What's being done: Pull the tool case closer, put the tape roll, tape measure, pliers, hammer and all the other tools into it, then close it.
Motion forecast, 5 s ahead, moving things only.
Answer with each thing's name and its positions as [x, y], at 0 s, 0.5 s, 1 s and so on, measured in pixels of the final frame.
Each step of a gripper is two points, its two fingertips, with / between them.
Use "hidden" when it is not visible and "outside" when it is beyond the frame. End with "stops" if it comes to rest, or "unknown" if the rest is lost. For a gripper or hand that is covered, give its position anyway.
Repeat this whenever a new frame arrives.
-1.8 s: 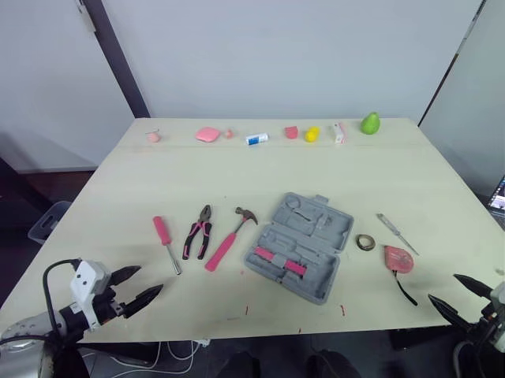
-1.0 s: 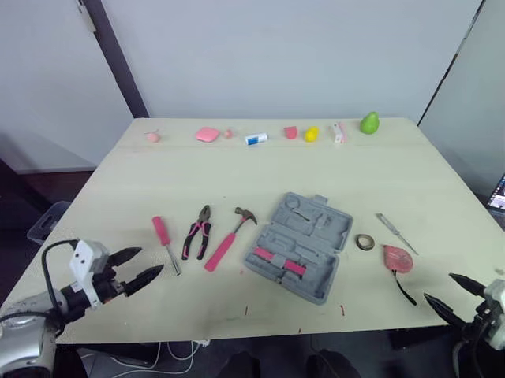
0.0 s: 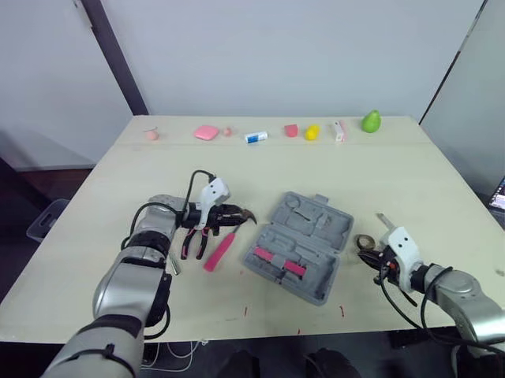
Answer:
grey plastic tool case: [299, 247] [299, 247] [299, 247] [299, 247] [299, 252] [298, 259] [297, 265] [296, 278] [294, 290] [294, 295] [295, 297]
left gripper: [242, 209]/[248, 219] [252, 213]/[256, 220] [263, 217]/[265, 222] [270, 221]/[271, 224] [269, 228]/[270, 232] [265, 237]/[266, 241] [262, 246]/[263, 250] [258, 261]/[258, 265] [254, 275]/[254, 279] [253, 282]/[253, 285] [255, 283]/[255, 286]
right gripper: [357, 254]/[361, 250] [342, 255]/[344, 252] [337, 255]/[338, 252] [336, 254]/[337, 252] [335, 258]/[336, 255] [335, 261]/[336, 259] [335, 265]/[335, 263] [333, 274]/[333, 271] [331, 282]/[331, 279] [331, 286]/[331, 283] [333, 288]/[333, 285]

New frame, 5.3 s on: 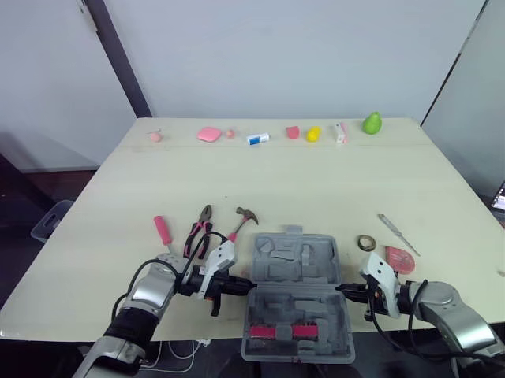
left gripper: [256, 284]/[256, 287] [256, 284]/[256, 287] [256, 290]/[256, 293] [256, 289]/[256, 292] [255, 289]/[255, 292] [255, 289]/[255, 292] [255, 287]/[255, 290] [255, 287]/[255, 290] [255, 286]/[255, 289] [209, 279]/[215, 286] [151, 271]/[163, 281]
right gripper: [335, 290]/[335, 287] [335, 290]/[335, 287] [335, 290]/[335, 287] [335, 291]/[335, 287] [333, 287]/[333, 284] [333, 287]/[333, 284] [333, 288]/[333, 285] [333, 288]/[333, 284] [340, 287]/[341, 284] [378, 289]/[386, 284] [424, 292]/[440, 284]

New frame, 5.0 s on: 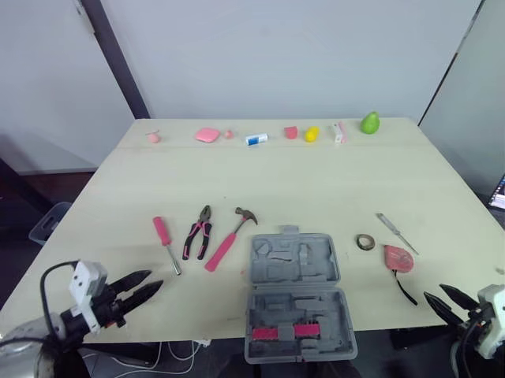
black tape roll: [365, 243] [365, 243] [365, 243] [365, 243] [365, 243] [365, 243] [315, 229] [264, 238] [261, 243] [258, 247] [260, 246]
left gripper: [151, 271]/[163, 281] [151, 268]/[170, 294] [215, 245]/[221, 281] [224, 241]/[229, 279] [234, 237]/[237, 277] [243, 232]/[245, 276] [221, 236]/[227, 276] [200, 240]/[213, 276] stops
right gripper: [424, 292]/[440, 284] [417, 297]/[443, 278] [375, 260]/[386, 230] [371, 256]/[379, 232] [367, 253]/[372, 235] [364, 249]/[365, 237] [314, 235]/[316, 224] [264, 244]/[265, 233] [260, 248]/[262, 237] [257, 253]/[259, 242] [256, 253]/[258, 238]

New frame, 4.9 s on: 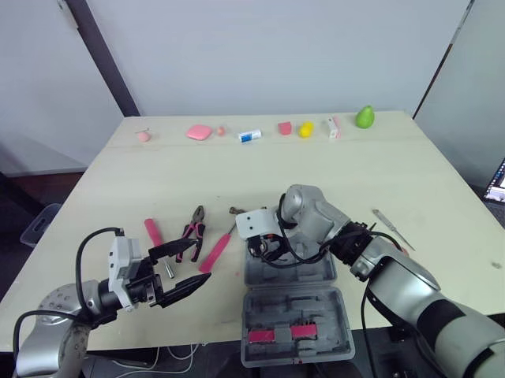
left gripper: [198, 240]/[211, 273] [196, 241]/[209, 273] [196, 239]/[210, 272] [200, 243]/[211, 274] [177, 249]/[195, 273] [144, 271]/[167, 289] [131, 276]/[156, 293] [159, 259]/[181, 282] [202, 238]/[217, 271] [234, 232]/[236, 276] [244, 235]/[237, 283]
right gripper: [257, 255]/[259, 238] [251, 243]/[253, 238] [253, 254]/[255, 250] [255, 254]/[256, 249] [325, 241]/[334, 233] [395, 277]/[418, 267] [425, 296]/[456, 285] [411, 283]/[439, 268] [385, 270]/[409, 251] [381, 272]/[403, 258] [382, 278]/[397, 276]

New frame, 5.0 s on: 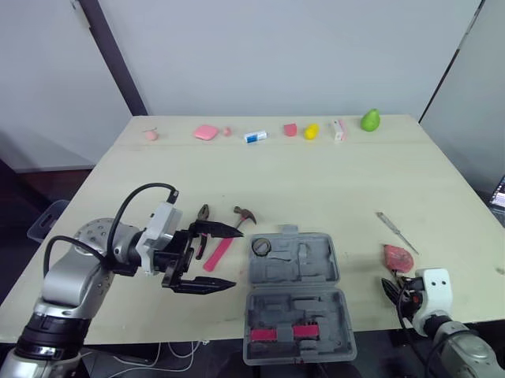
pink tape measure: [398, 259] [398, 259] [391, 268] [372, 294] [372, 294] [372, 294] [370, 290] [361, 274] [353, 258] [344, 247] [333, 245]
left gripper: [244, 235]/[237, 283] [245, 233]/[238, 282] [245, 232]/[240, 280] [249, 236]/[241, 284] [249, 240]/[241, 289] [247, 242]/[238, 291] [248, 244]/[238, 294] [244, 244]/[236, 293] [240, 244]/[234, 292] [237, 244]/[233, 291] [235, 243]/[234, 289]
right gripper: [382, 278]/[397, 276] [392, 273]/[396, 272] [380, 283]/[383, 281] [362, 313]/[364, 309] [365, 332]/[375, 309] [373, 314]/[382, 280] [368, 311]/[372, 276] [361, 293]/[363, 260] [353, 275]/[353, 243] [345, 262]/[344, 232] [336, 258]/[335, 231]

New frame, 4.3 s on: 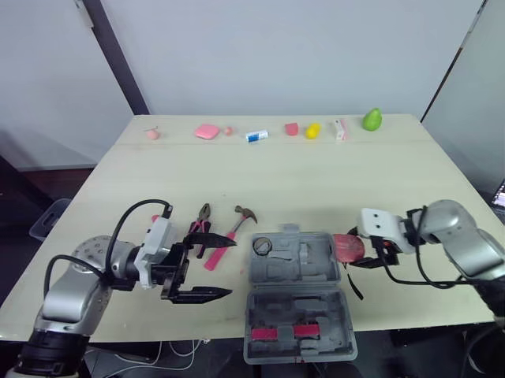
pink tape measure: [348, 248] [337, 246] [326, 244] [317, 242] stops
left gripper: [238, 244]/[233, 291] [236, 243]/[234, 289] [234, 242]/[234, 287] [233, 242]/[235, 286] [234, 241]/[236, 285] [234, 241]/[237, 285] [232, 239]/[235, 283] [195, 237]/[209, 268] [129, 261]/[157, 275] [138, 241]/[168, 251] [150, 221]/[182, 228]
right gripper: [348, 264]/[347, 233] [340, 260]/[338, 231] [331, 255]/[330, 230] [323, 251]/[322, 228] [314, 246]/[318, 227] [305, 240]/[314, 226] [309, 246]/[315, 232] [328, 232]/[339, 220] [400, 278]/[432, 265] [390, 271]/[414, 251] [371, 263]/[387, 234]

